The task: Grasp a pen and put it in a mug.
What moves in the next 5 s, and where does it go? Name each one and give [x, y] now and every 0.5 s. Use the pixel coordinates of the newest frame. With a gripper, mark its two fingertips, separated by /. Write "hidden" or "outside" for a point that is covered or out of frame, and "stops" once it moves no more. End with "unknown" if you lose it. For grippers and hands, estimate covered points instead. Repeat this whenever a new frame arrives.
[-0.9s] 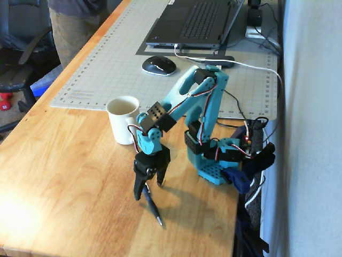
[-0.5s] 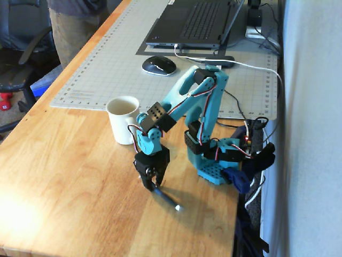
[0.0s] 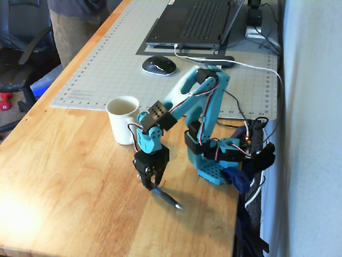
dark pen with silver ends: [160, 192] [133, 168] [127, 129] [117, 93] [116, 81] [118, 91] [117, 107] [116, 113] stops
gripper: [157, 189]/[153, 191] [127, 163]/[123, 164] [120, 121]/[120, 125] [110, 79]/[109, 84] [113, 69]/[110, 73] [112, 83]/[110, 87] [111, 92]/[109, 97] [111, 87]/[107, 95] [106, 84]/[103, 83] [114, 99]/[112, 96] [136, 137]/[134, 134]

